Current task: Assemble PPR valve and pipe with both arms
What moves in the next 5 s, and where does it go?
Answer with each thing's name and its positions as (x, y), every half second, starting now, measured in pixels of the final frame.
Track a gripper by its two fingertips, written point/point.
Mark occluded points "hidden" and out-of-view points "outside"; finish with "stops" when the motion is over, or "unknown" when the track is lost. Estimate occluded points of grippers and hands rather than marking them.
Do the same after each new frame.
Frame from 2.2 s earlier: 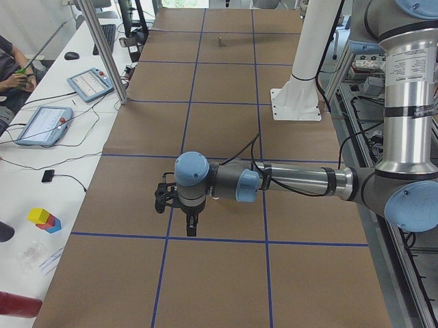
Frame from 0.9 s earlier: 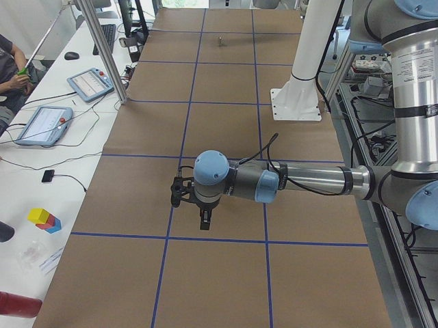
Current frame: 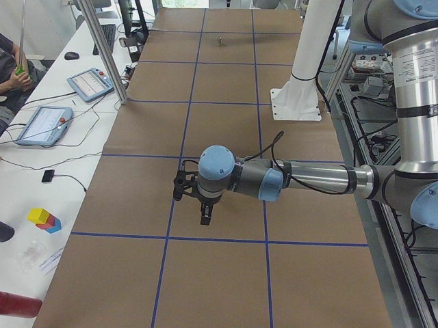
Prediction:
white and brass PPR valve: hidden hidden hidden hidden (216, 191) (216, 191) (216, 191) (216, 191) (213, 179) (205, 153) (200, 126)
robot's left gripper: (204, 219)/(207, 195) (204, 219)/(207, 195) (202, 210)/(205, 187) (205, 193)/(207, 173) (212, 187)/(214, 170) (214, 192)/(216, 176) (215, 194)/(217, 178) (216, 194)/(217, 182) (217, 188)/(218, 181) (210, 162)/(210, 155) (202, 120)/(202, 115)

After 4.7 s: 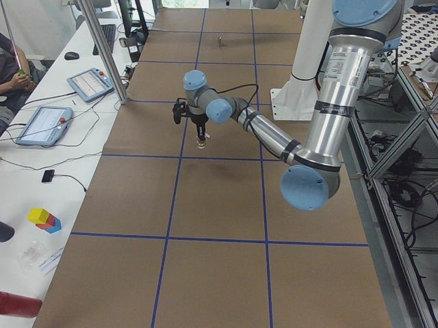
white and brass PPR valve: (202, 140) (198, 113) (197, 101) (198, 96) (199, 95) (201, 96) (202, 96) (202, 96) (202, 96) hidden hidden
robot's left gripper: (203, 140)/(203, 134) (201, 109)/(200, 104) (196, 95)/(196, 90) (198, 91)/(198, 87) (201, 94)/(201, 90) (203, 94)/(202, 90) (203, 94)/(203, 90) (203, 94)/(202, 90) (201, 89)/(200, 79) (204, 92)/(203, 80) (204, 115)/(206, 101)
robot's right gripper: (227, 4)/outside (227, 4)/outside (227, 4)/outside (227, 4)/outside (227, 4)/outside (227, 4)/outside (227, 4)/outside (227, 4)/outside (226, 6)/(225, 1) (224, 16)/(223, 10) (217, 30)/(216, 24)

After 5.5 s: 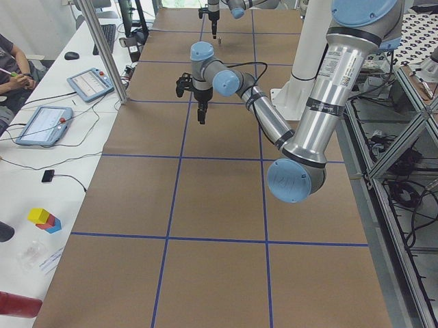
robot's left gripper: (202, 124)/(205, 109) (202, 123)/(205, 109) (203, 123)/(206, 109) (203, 123)/(206, 108) (203, 123)/(206, 108) (203, 123)/(206, 108) (203, 123)/(206, 108) (203, 124)/(206, 109) (197, 136)/(203, 121) (193, 148)/(201, 133) (194, 149)/(202, 134)
robot's right gripper: (215, 38)/(215, 31) (216, 41)/(217, 35) (218, 41)/(218, 36) (219, 40)/(219, 35) (219, 41)/(220, 36) (220, 41)/(220, 38) (219, 40)/(219, 38) (208, 42)/(208, 40) (204, 60)/(205, 58) (203, 79)/(204, 76) (204, 83)/(205, 80)

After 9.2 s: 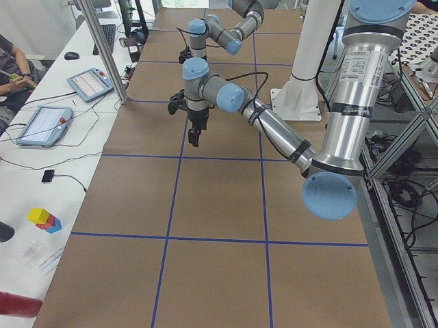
robot's left gripper: (196, 146)/(204, 130) (196, 146)/(204, 130) (197, 144)/(204, 128) (197, 144)/(205, 128) (197, 147)/(205, 131) (188, 173)/(199, 156) (182, 197)/(192, 177) (182, 203)/(192, 181) (187, 208)/(195, 186) (191, 222)/(198, 199) (193, 230)/(200, 206)
robot's right gripper: (202, 88)/(203, 85) (202, 88)/(204, 84) (199, 87)/(203, 80) (203, 68)/(207, 60) (209, 40)/(210, 33) (214, 22)/(214, 16) (213, 16)/(213, 10) (213, 13)/(213, 7) (215, 12)/(214, 7) stops

